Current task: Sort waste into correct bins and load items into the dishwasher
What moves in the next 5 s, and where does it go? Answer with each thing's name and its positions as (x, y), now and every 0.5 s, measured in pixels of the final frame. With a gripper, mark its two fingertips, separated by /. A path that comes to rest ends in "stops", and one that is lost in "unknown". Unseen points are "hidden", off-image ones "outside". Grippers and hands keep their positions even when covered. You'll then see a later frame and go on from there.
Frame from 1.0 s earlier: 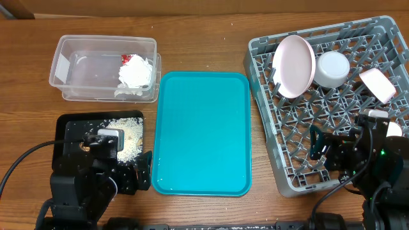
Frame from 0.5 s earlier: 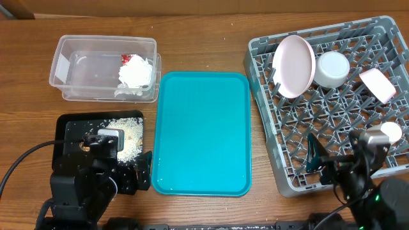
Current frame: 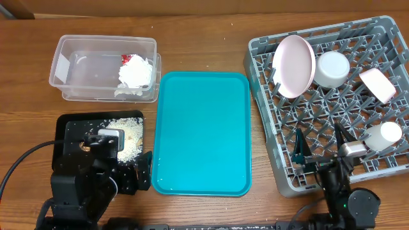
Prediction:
robot's left gripper: (113, 151)/(151, 154) (113, 151)/(151, 154) (113, 151)/(151, 154) (113, 151)/(151, 154) (112, 151)/(150, 154) (118, 131)/(153, 135) (122, 134)/(156, 138) stops
robot's right gripper: (299, 129)/(335, 123) (291, 131)/(324, 127) stops

